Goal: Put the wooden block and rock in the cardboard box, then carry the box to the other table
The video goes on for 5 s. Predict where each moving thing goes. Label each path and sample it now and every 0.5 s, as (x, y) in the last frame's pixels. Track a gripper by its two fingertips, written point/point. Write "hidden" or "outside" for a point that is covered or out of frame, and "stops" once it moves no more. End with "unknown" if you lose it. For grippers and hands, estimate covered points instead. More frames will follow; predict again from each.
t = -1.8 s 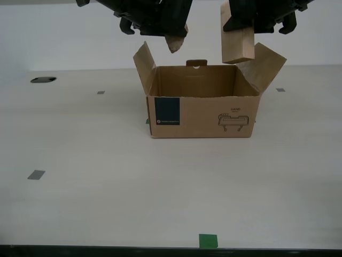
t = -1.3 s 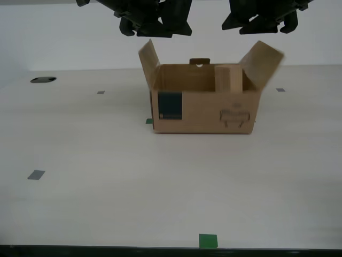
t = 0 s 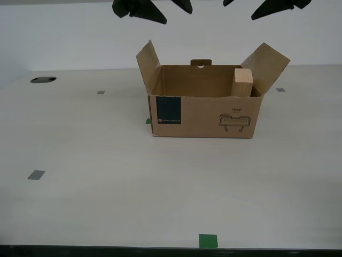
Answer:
left gripper: (166, 23)/(191, 13) outside outside outside outside (107, 4)/(133, 0) (111, 18)/(137, 7) (122, 37)/(147, 23) (127, 40)/(151, 26) (133, 57)/(156, 46) (139, 68)/(162, 56)
right gripper: (224, 6)/(252, 19) outside outside outside outside outside (277, 16)/(308, 30) (270, 30)/(299, 44) (260, 47)/(288, 61) (253, 50)/(279, 62) (246, 45)/(272, 56)

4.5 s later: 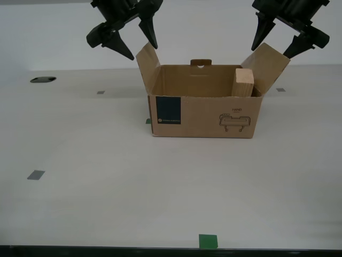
cardboard box: (206, 96) (206, 96) (206, 96) (206, 96) (206, 96) (206, 96) (206, 96) (206, 96) (206, 96) (207, 93) (212, 80)
wooden block: (240, 92) (240, 92) (240, 92) (240, 92) (240, 92) (240, 92) (240, 92) (240, 92) (240, 92) (242, 90) (250, 80)
left gripper: (133, 59)/(157, 49) (140, 68)/(162, 57) (142, 73)/(165, 62) (142, 73)/(165, 62) (143, 72)/(166, 61) (143, 72)/(164, 62) (146, 71)/(159, 65) (150, 69)/(155, 66) (151, 68)/(154, 67) (152, 65)/(154, 64) (151, 52)/(153, 51)
right gripper: (252, 50)/(278, 61) (245, 45)/(272, 56) (243, 47)/(269, 58) (239, 61)/(264, 73) (240, 65)/(267, 78) (241, 67)/(268, 80) (241, 68)/(268, 80) (245, 69)/(262, 77) (251, 71)/(254, 72) (253, 68)/(256, 70) (261, 53)/(265, 55)

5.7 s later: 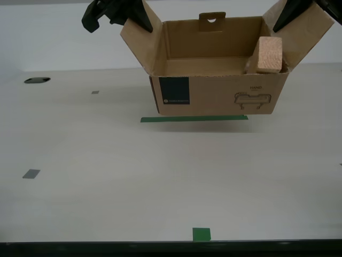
cardboard box: (220, 62) (226, 57) (226, 52) (224, 51) (224, 46) (225, 50) (224, 55) (224, 57) (224, 58) (219, 53) (218, 52)
wooden block: (262, 65) (270, 61) (270, 59) (269, 58) (269, 52) (271, 52) (271, 52) (273, 55) stops
brownish rock: (252, 66) hidden (258, 57) (256, 57) (254, 52) (255, 54) (254, 55) (257, 60) (259, 64) hidden (250, 63)
left gripper: (149, 33)/(152, 32) (156, 29)/(159, 28) (158, 17)/(160, 16) (156, 14)/(159, 12) (156, 12)/(159, 10) (156, 15)/(159, 14) (153, 22)/(156, 21) (153, 21)/(156, 19) (153, 17)/(156, 15) (151, 0)/(153, 0) (146, 1)/(149, 1)
right gripper: (274, 32)/(277, 34) (280, 24)/(284, 27) (282, 22)/(285, 25) (279, 22)/(283, 24) (277, 17)/(280, 19) (278, 18)/(281, 20) (276, 17)/(279, 19) (278, 20)/(282, 23) (280, 24)/(284, 26) (279, 24)/(282, 26) (277, 24)/(280, 27)

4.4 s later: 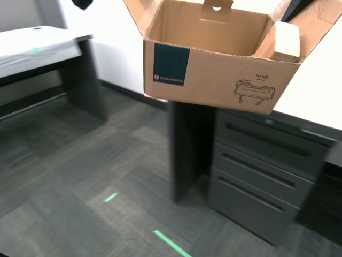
cardboard box: (220, 53) (218, 52) (219, 53) (220, 55) (220, 57) (220, 58) (220, 60) stops
left gripper: (151, 0)/(154, 0) (146, 0)/(149, 0) (145, 6)/(148, 5) (144, 12)/(146, 10) (143, 15)/(145, 13) (141, 18)/(144, 17) (139, 24)/(142, 22) (138, 25)/(141, 23) (136, 29)/(139, 27) stops
right gripper: (279, 24)/(283, 26) (277, 25)/(280, 27) (277, 23)/(280, 25) (277, 23)/(280, 25) (276, 24)/(279, 26) (275, 23)/(278, 25) (273, 24)/(276, 26) stops

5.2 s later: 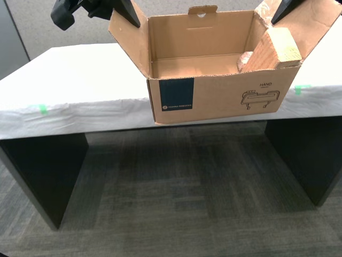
cardboard box: (220, 62) (220, 62) (215, 62) (207, 60) (197, 56) (195, 64) (193, 72) (190, 80) (191, 83) stops
wooden block: (268, 58) (268, 58) (264, 58) (255, 57) (243, 54) (241, 62) (236, 70) (226, 78) (224, 81) stops
left gripper: (137, 29)/(139, 27) (137, 29)/(139, 28) (133, 30)/(135, 28) (130, 25)/(132, 23) (127, 17)/(129, 16) (128, 28)/(130, 26) (132, 41)/(134, 39) (138, 52)/(140, 51) (143, 58)/(146, 57) (145, 60)/(148, 59) (142, 61)/(153, 59)
right gripper: (271, 24)/(275, 26) (272, 24)/(275, 26) (269, 24)/(272, 26) (262, 23)/(265, 25) (252, 21)/(255, 23) (248, 30)/(252, 32) (243, 41)/(246, 43) (232, 52)/(235, 53) (230, 57)/(233, 59) stops

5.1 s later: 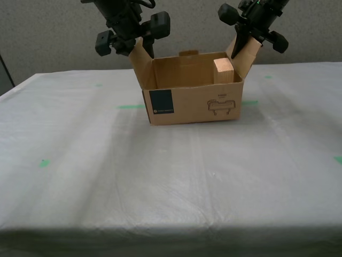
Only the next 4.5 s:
left gripper: (141, 62)/(153, 58) (134, 66)/(158, 61) (130, 69)/(160, 63) (129, 70)/(159, 64) (129, 70)/(159, 64) (129, 69)/(159, 64) (128, 65)/(158, 60) (124, 48)/(155, 42) (111, 26)/(143, 21) outside
right gripper: (232, 58)/(235, 59) (232, 57)/(241, 58) (231, 56)/(240, 56) (231, 55)/(240, 56) (227, 52)/(239, 55) (220, 48)/(242, 60) (218, 48)/(244, 61) (219, 44)/(244, 57) (222, 27)/(248, 41) outside

